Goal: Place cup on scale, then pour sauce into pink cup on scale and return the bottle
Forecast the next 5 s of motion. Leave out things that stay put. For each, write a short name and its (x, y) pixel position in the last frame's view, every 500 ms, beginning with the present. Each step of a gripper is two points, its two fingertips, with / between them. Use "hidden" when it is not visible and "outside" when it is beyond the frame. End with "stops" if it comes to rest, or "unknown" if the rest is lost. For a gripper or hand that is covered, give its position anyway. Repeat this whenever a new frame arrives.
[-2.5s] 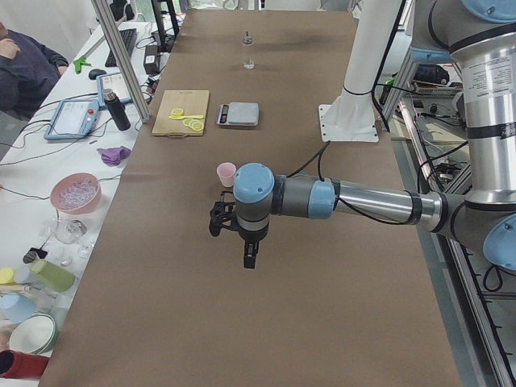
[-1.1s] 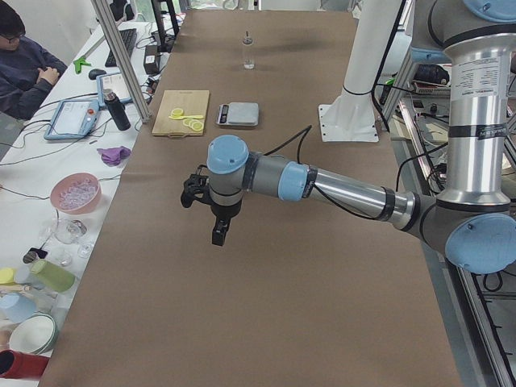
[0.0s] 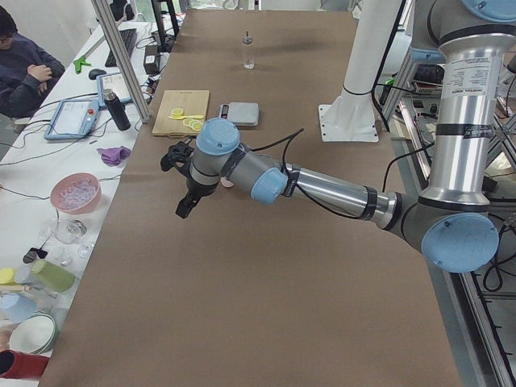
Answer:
pink cup: (227, 174) (227, 174) (227, 174) (227, 174) (227, 174) (227, 173) (227, 171) (228, 164) (229, 135) (233, 120) (237, 109)
left gripper: (181, 217)/(184, 213) (193, 207)/(195, 200) (205, 196)/(207, 187) (217, 186)/(218, 174) (215, 185)/(218, 173) (216, 183)/(219, 172) (219, 179)/(221, 169) (222, 170)/(224, 162) (225, 139)/(226, 132) (230, 124)/(231, 117) (235, 111)/(236, 105)

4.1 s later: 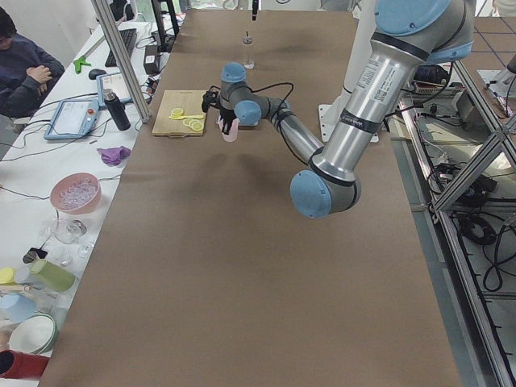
pink cup: (229, 130) (233, 118) (238, 107) (240, 102) stops
left gripper: (226, 134)/(227, 127) (231, 122)/(232, 115) (236, 109)/(237, 103) (239, 104)/(240, 98) (240, 105)/(241, 99) (241, 106)/(241, 99) (241, 106)/(242, 99) (242, 106)/(242, 98) (238, 104)/(238, 96) (233, 103)/(234, 94) (214, 134)/(225, 121)

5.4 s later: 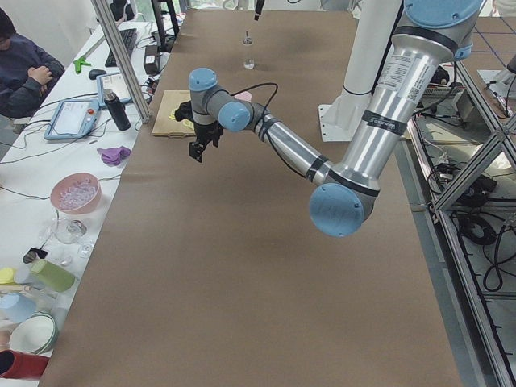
left gripper: (198, 161)/(217, 146) (184, 206)/(207, 187) (179, 226)/(204, 206) (178, 234)/(203, 213) stops
right gripper: (256, 20)/(256, 19) (257, 33)/(258, 30) (258, 43)/(258, 38) (259, 51)/(259, 43) (256, 53)/(256, 44) (254, 56)/(254, 46) (251, 59)/(252, 48) (249, 60)/(250, 50) (248, 60)/(250, 50) (246, 61)/(247, 50) (243, 61)/(245, 51)

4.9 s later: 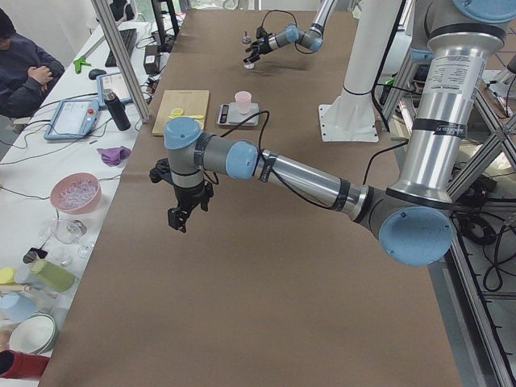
left gripper: (181, 231)/(206, 210) (181, 232)/(206, 211) (181, 234)/(206, 213) (186, 240)/(209, 217) (201, 257)/(221, 233) (213, 271)/(225, 258) (222, 282)/(229, 278) (227, 285)/(233, 281) (232, 290)/(238, 285) (236, 294)/(241, 289) (240, 298)/(245, 293)

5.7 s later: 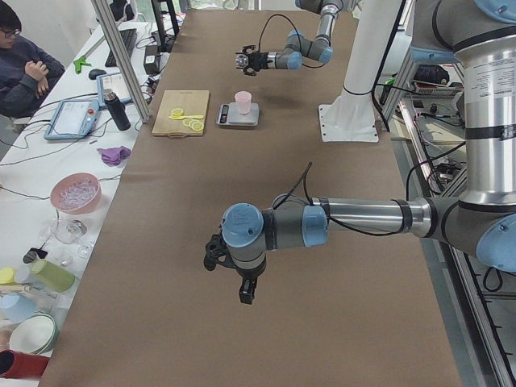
clear glass sauce bottle: (242, 60) (241, 61) (238, 62) (235, 63) (232, 62) (230, 59) stops
left gripper: (246, 303)/(250, 298) (250, 311)/(253, 306) (253, 317)/(256, 311) (256, 323)/(258, 316) (258, 327)/(260, 319) (259, 328)/(261, 321) (260, 330)/(261, 322) (260, 330)/(262, 323) (260, 331)/(262, 323) (262, 332)/(263, 325) (265, 334)/(265, 326)
right gripper: (236, 68)/(236, 53) (235, 68)/(235, 52) (232, 70)/(232, 54) (229, 71)/(229, 55) (226, 68)/(226, 52) (224, 65)/(224, 49) (222, 62)/(223, 47) (224, 63)/(224, 48) stops

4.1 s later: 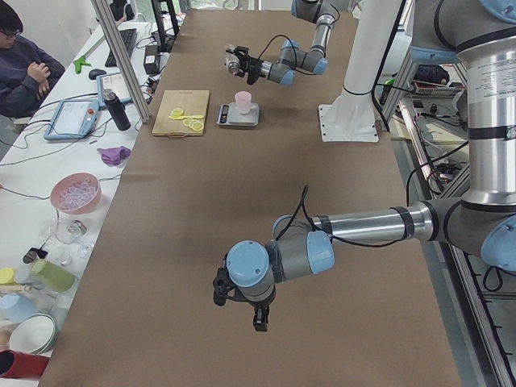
clear glass sauce bottle: (232, 59) (232, 58) (232, 57) (231, 54) (229, 50) (228, 46) (228, 44) stops
left gripper: (260, 331)/(262, 323) (263, 333)/(264, 325) (265, 335)/(265, 327) (266, 335)/(266, 328) stops
right gripper: (226, 65)/(227, 50) (225, 63)/(227, 49) (225, 62)/(227, 48) (224, 59)/(227, 45) (221, 54)/(225, 41) (220, 50)/(225, 37) (220, 48)/(225, 35) (221, 46)/(226, 34) stops

